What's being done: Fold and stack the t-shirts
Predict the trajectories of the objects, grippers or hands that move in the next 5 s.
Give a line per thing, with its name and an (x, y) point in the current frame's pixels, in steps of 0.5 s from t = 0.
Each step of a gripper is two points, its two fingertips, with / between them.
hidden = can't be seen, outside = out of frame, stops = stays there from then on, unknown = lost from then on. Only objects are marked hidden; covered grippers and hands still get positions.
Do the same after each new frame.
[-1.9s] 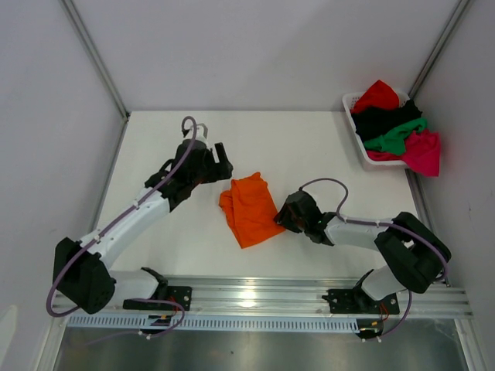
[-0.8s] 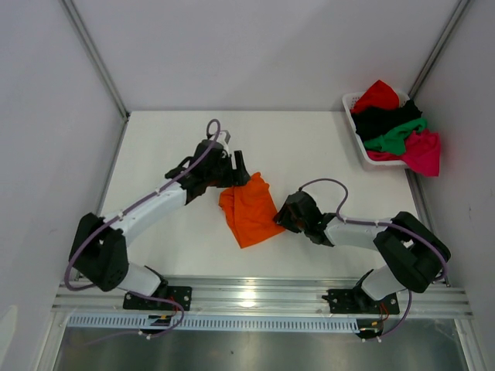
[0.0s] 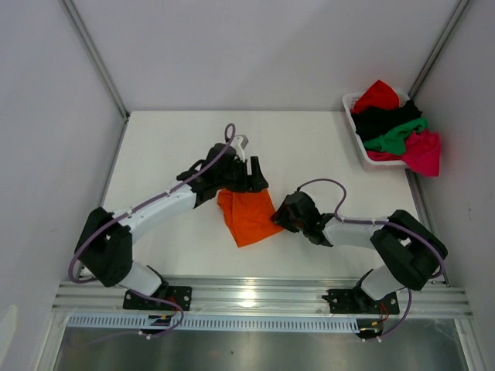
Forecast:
orange folded t-shirt: (249, 209) (248, 209) (237, 207) stops
robot's left gripper: (249, 184)/(267, 184) (243, 193)/(261, 191) (228, 192)/(247, 188) (231, 182)/(249, 177) (231, 182)/(250, 179) (216, 189)/(236, 185) (216, 195)/(235, 191) (216, 198)/(234, 194) (214, 198)/(233, 193) (206, 179)/(226, 174) (212, 170)/(232, 169)
robot's right gripper: (272, 217)/(280, 220) (274, 218)/(282, 221) (276, 219)/(283, 222) (276, 219)/(284, 222) (275, 218)/(283, 222) (276, 219)/(283, 222) (276, 219)/(283, 222) (279, 221)/(286, 224) (280, 222)/(288, 226) (283, 223)/(290, 226) (262, 204)/(270, 205)

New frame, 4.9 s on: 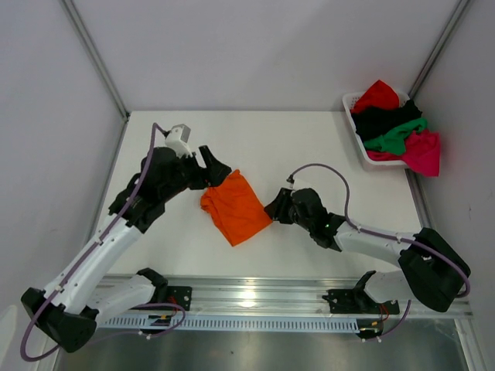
orange folded t-shirt: (237, 208) (237, 208) (237, 208) (234, 208) (229, 208) (223, 206) (217, 204) stops
robot's left gripper: (209, 170)/(229, 168) (232, 196)/(250, 193) (226, 206)/(245, 201) (233, 214)/(250, 209) (216, 212)/(234, 207) (203, 197)/(220, 189) (205, 191)/(222, 185) (197, 176)/(216, 174) (201, 194)/(220, 195) (212, 201)/(231, 201) (213, 204)/(231, 204)
robot's right gripper: (265, 208)/(273, 209) (265, 195)/(273, 195) (302, 179)/(310, 181) (310, 172)/(318, 175) (320, 167)/(329, 170) (326, 164)/(336, 168) (331, 163)/(340, 166) (327, 163)/(337, 167) (327, 163)/(337, 167) (328, 161)/(339, 166) (335, 157)/(347, 162)

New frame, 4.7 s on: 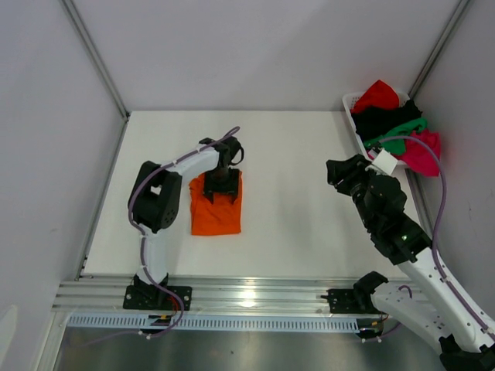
orange folded t-shirt: (216, 203) (215, 202) (215, 201) (215, 194) (213, 187) (210, 186) stops
robot's left gripper: (214, 202)/(232, 203) (213, 203)/(231, 204) (213, 203)/(231, 201) (213, 195)/(230, 193) (206, 174)/(223, 170) (198, 171)/(215, 166) (185, 170)/(201, 164) (176, 165)/(193, 158) (192, 192)/(205, 181) (194, 189)/(205, 178) (179, 199)/(193, 188)
robot's right gripper: (330, 161)/(341, 165) (338, 158)/(350, 162) (343, 153)/(355, 158) (344, 154)/(357, 158) (350, 151)/(364, 156) (349, 149)/(363, 154) (355, 148)/(369, 153) (351, 150)/(365, 156) stops

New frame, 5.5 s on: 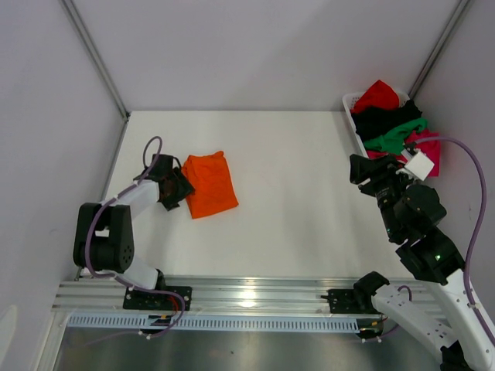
orange folded t-shirt: (208, 185) (208, 185) (208, 185) (208, 185) (208, 185) (208, 185) (204, 181) (199, 177) (191, 171) (180, 163) (168, 160)
robot's left gripper: (179, 204)/(193, 193) (186, 197)/(199, 187) (180, 199)/(194, 188) (180, 196)/(194, 187) (183, 193)/(196, 185) (188, 192)/(190, 191) (184, 185)/(184, 185) (182, 175)/(182, 175) (175, 173)/(175, 173) (165, 156)/(165, 156) (150, 161)/(150, 161)
robot's right gripper: (353, 155)/(366, 160) (354, 156)/(368, 162) (358, 157)/(372, 163) (362, 159)/(375, 165) (362, 159)/(375, 166) (366, 160)/(379, 167) (367, 160)/(380, 166) (368, 160)/(381, 166) (370, 160)/(384, 167) (367, 159)/(381, 166) (367, 151)/(381, 158)

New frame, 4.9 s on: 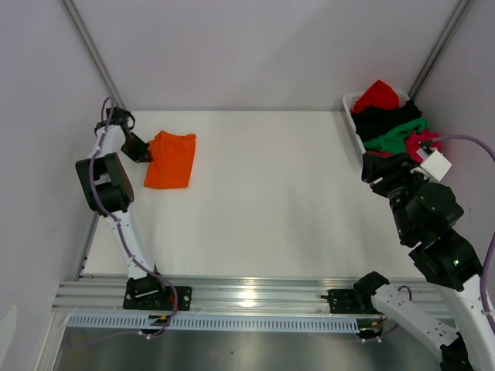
orange folded t-shirt: (169, 160) (162, 158) (163, 157) (163, 157) (163, 157) (163, 157) (163, 157) (163, 157) (158, 155) (155, 153) (155, 153)
robot's left gripper: (152, 161)/(152, 161) (144, 159)/(144, 159) (146, 158)/(147, 156) (136, 149)/(142, 140) (159, 143)/(165, 136) (155, 149)/(162, 142) (155, 153)/(162, 147) (153, 154)/(160, 148) (146, 151)/(152, 143) (145, 150)/(150, 143) (147, 123)/(153, 117)
robot's right gripper: (366, 153)/(380, 160) (371, 148)/(385, 155) (369, 151)/(384, 158) (371, 161)/(385, 168) (374, 165)/(388, 171) (374, 163)/(389, 170) (361, 152)/(376, 158) (363, 151)/(378, 158) (339, 164)/(353, 169) (344, 165)/(357, 170) (341, 171)/(354, 177)

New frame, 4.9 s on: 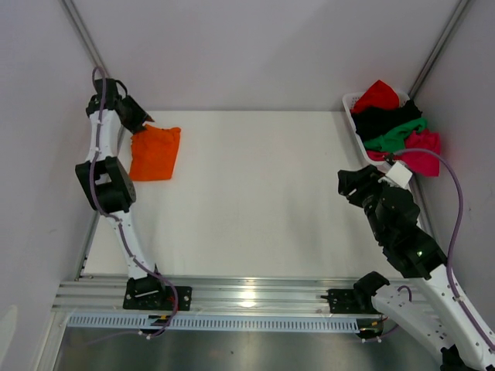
robot's left gripper: (147, 129)/(153, 122) (154, 145)/(159, 139) (161, 171)/(167, 166) (157, 165)/(163, 161) (157, 167)/(164, 162) (156, 165)/(163, 160) (161, 173)/(169, 169) (170, 174)/(177, 169) (172, 171)/(179, 166) (168, 166)/(175, 162) (161, 163)/(168, 159)

